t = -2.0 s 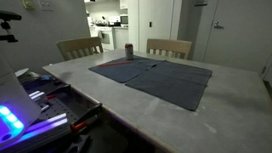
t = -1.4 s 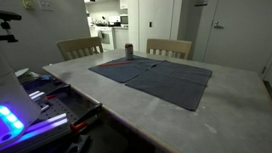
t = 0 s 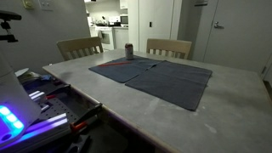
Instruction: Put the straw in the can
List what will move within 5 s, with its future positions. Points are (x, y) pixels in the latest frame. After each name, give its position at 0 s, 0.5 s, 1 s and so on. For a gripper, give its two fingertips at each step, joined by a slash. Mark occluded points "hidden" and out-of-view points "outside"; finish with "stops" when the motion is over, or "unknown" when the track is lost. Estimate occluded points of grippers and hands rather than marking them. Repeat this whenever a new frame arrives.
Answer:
gripper: outside/(95, 1) (117, 1)/(105, 3) (120, 4)/(108, 6) (118, 12)/(108, 13) (116, 27)/(110, 25) (117, 39)/(113, 35) (117, 50)/(112, 47) (115, 61)/(111, 57) (116, 60)/(112, 57) (119, 60)/(115, 57) (122, 61)/(119, 58)

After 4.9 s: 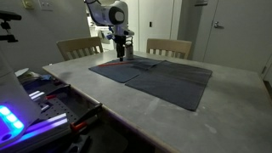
gripper: (122, 61)/(119, 58) (123, 62)/(121, 58) (126, 61)/(124, 57) (127, 64)/(126, 61) (127, 64)/(126, 62) (126, 64)/(125, 62) (125, 63)/(125, 63) stops

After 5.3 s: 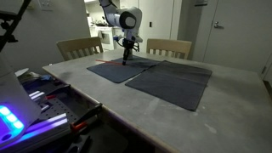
orange straw: (112, 62) (108, 59) (110, 58) (113, 57) (114, 57) (116, 56) (117, 56) (119, 49) (122, 41) (124, 38) (125, 36)
gripper: (124, 65)/(124, 64) (120, 63)/(120, 63) (123, 59)/(123, 59) (125, 56)/(125, 56) (126, 54)/(126, 53) (126, 54)/(126, 54) (128, 51)/(128, 50) (128, 42)/(128, 42) (130, 31)/(130, 31) (131, 25)/(131, 25) (131, 23)/(131, 23)

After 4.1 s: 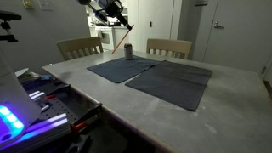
orange straw: (123, 39) (124, 37) (125, 35) (127, 32) (128, 25) (133, 19) (136, 19) (135, 23) (133, 27) (132, 30) (132, 31)
gripper: (130, 29)/(131, 30) (131, 24)/(131, 24) (131, 23)/(131, 23) (131, 22)/(131, 22) (133, 12)/(133, 13) (137, 6)/(137, 7) (139, 7)/(139, 7) (138, 11)/(138, 11) (136, 15)/(136, 16) (135, 19)/(135, 19) (136, 19)/(135, 19)

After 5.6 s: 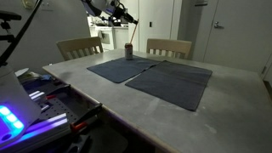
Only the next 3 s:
orange straw: (133, 36) (132, 39) (131, 42) (129, 44) stops
gripper: (137, 23)/(137, 24) (136, 28)/(136, 28) (136, 30)/(135, 30) (134, 30)/(134, 31) (134, 27)/(133, 30) (134, 21)/(134, 24) (133, 17)/(131, 20)

